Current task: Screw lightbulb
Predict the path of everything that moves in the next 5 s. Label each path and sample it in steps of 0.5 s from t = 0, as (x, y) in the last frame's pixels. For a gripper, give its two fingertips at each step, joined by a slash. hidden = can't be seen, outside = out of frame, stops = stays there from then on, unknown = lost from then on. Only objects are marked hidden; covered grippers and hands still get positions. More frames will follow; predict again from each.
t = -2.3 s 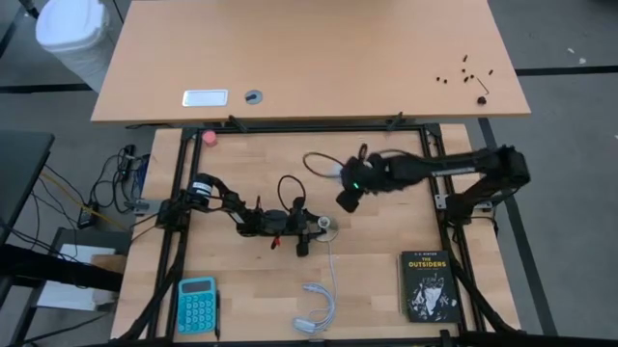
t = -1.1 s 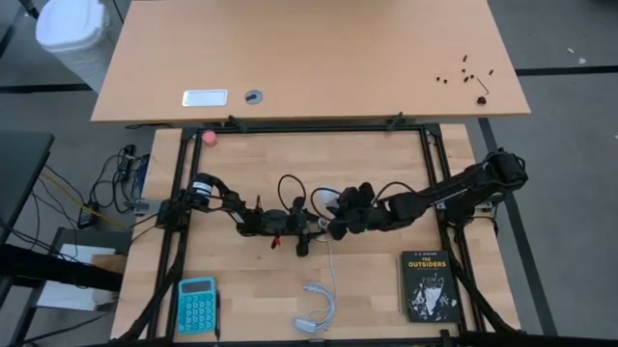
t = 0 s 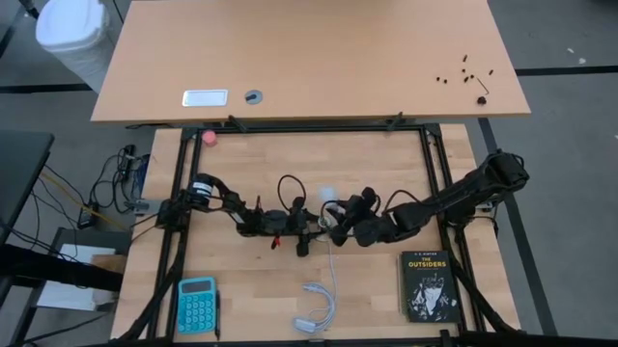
white power cord with switch: (318, 305) (320, 299) (323, 294) stops
robot's left gripper: (323, 220)/(324, 233) (325, 216)/(328, 228) (330, 209)/(334, 221) stops

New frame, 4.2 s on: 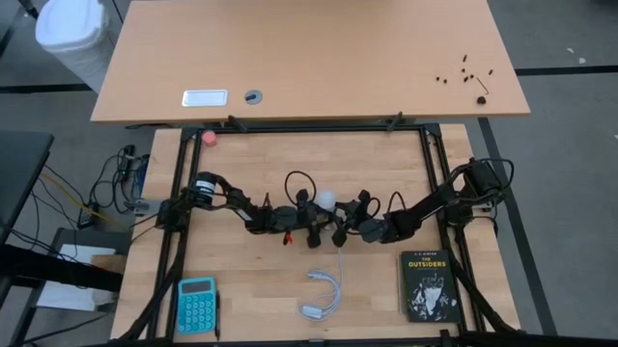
white light bulb: (325, 203) (325, 205) (325, 207) (325, 207) (325, 206) (326, 207) (326, 209) (326, 211) (326, 210) (327, 214) (328, 219)
robot's left gripper: (330, 208)/(333, 220) (330, 208)/(333, 220) (329, 208)/(333, 220) (329, 208)/(333, 220) (329, 208)/(333, 220) (329, 209)/(333, 220) (330, 211)/(332, 223) (330, 210)/(333, 222) (330, 210)/(333, 222) (332, 217)/(333, 229) (333, 224)/(333, 236)
robot's right gripper: (327, 210)/(332, 203) (326, 214)/(332, 204) (327, 217)/(334, 205) (329, 216)/(336, 204) (330, 221)/(337, 207) (331, 220)/(338, 207) (339, 225)/(346, 209) (334, 228)/(341, 211) (331, 221)/(340, 206) (343, 227)/(349, 211) (345, 235)/(351, 218)

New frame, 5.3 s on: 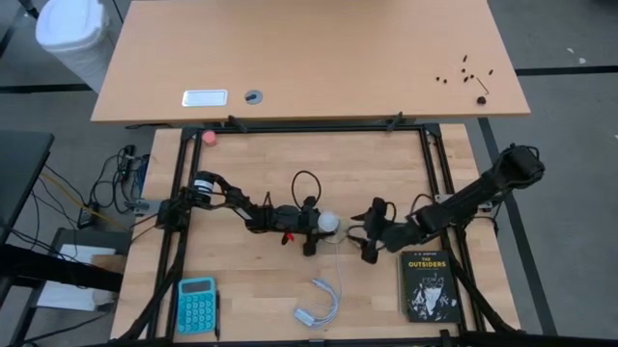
robot's right gripper: (347, 236)/(351, 219) (337, 230)/(341, 213) (327, 232)/(332, 211) (320, 232)/(324, 214) (321, 228)/(324, 214) (327, 224)/(331, 212) (327, 225)/(330, 214) (326, 229)/(328, 217) (333, 235)/(335, 217) (343, 232)/(345, 214) (340, 238)/(342, 217)

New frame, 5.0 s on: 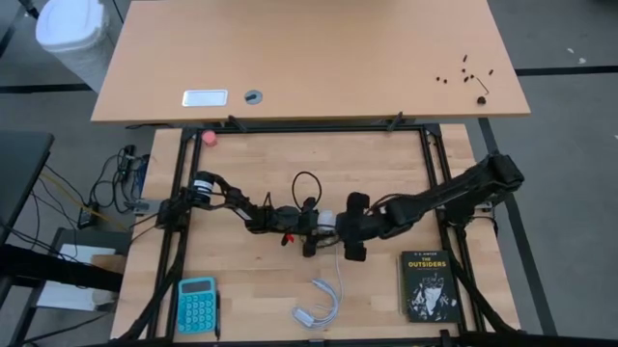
white light bulb: (326, 221) (326, 221) (326, 222) (326, 223) (329, 223) (328, 222) (332, 219) (334, 215) (331, 209) (332, 205) (331, 203)
round metal lamp base with socket: (332, 229) (332, 229) (332, 229) (332, 229) (332, 229) (332, 229) (333, 228) (334, 224) (334, 217) (333, 213) (333, 212)
white power cord with switch: (321, 300) (321, 300) (321, 300) (321, 300) (321, 300) (321, 300) (320, 299) (321, 296) (325, 290) (328, 284) (328, 283)
robot's left gripper: (332, 224)/(332, 236) (332, 224)/(332, 236) (332, 224)/(332, 237) (332, 225)/(332, 237) (332, 225)/(332, 237) (332, 225)/(332, 237) (332, 224)/(332, 237) (330, 214)/(333, 226) (330, 208)/(335, 219) (326, 204)/(333, 214) (326, 204)/(333, 214)
robot's right gripper: (340, 238)/(342, 217) (335, 235)/(337, 213) (325, 238)/(328, 216) (323, 236)/(326, 216) (322, 232)/(325, 214) (322, 229)/(324, 214) (326, 226)/(329, 212) (327, 220)/(331, 207) (323, 216)/(328, 203) stops

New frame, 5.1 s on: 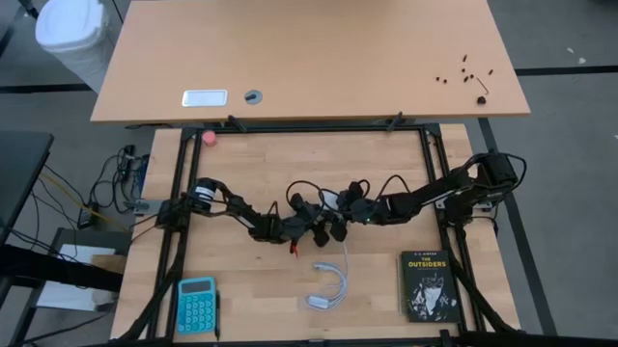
robot's left gripper: (326, 205)/(333, 215) (326, 206)/(333, 215) (326, 206)/(332, 215) (329, 210)/(334, 221) (331, 215)/(336, 227) stops
robot's right gripper: (322, 215)/(328, 201) (325, 216)/(331, 202) (334, 215)/(341, 200) (331, 220)/(335, 202) (328, 222)/(330, 202) (321, 220)/(323, 204) (323, 220)/(325, 207) (327, 215)/(330, 202) (321, 222)/(323, 209) (329, 221)/(331, 209) (334, 226)/(336, 209)

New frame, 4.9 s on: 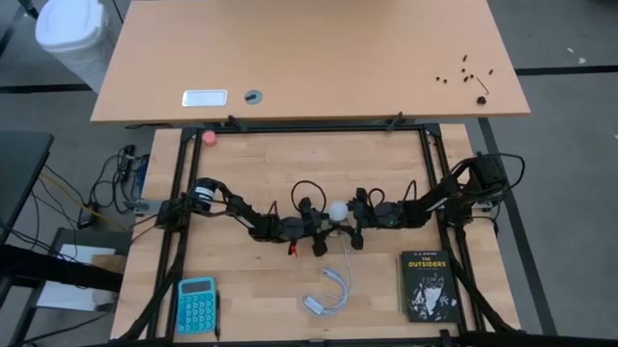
white light bulb: (338, 211) (338, 211) (332, 210) (336, 202) (351, 188) (364, 176) (364, 179) (362, 177) (357, 176) (358, 177) (362, 179)
round metal lamp base with socket: (335, 223) (335, 223) (335, 223) (335, 223) (335, 223) (335, 222) (326, 218) stops
robot's left gripper: (333, 215)/(338, 227) (333, 215)/(337, 227) (333, 215)/(337, 227) (332, 217)/(337, 228) (332, 218)/(336, 230) (330, 215)/(336, 227) (325, 207)/(333, 226) (323, 195)/(332, 215) (330, 171)/(342, 188) (338, 173)/(350, 189) (355, 174)/(366, 190)
robot's right gripper: (332, 225)/(335, 209) (338, 228)/(340, 209) (340, 235)/(341, 217) (344, 227)/(348, 209) (358, 217)/(363, 200) (363, 183)/(377, 175) (362, 189)/(375, 180) (363, 185)/(377, 175) (370, 180)/(385, 170) (379, 174)/(395, 164) (392, 170)/(409, 162)

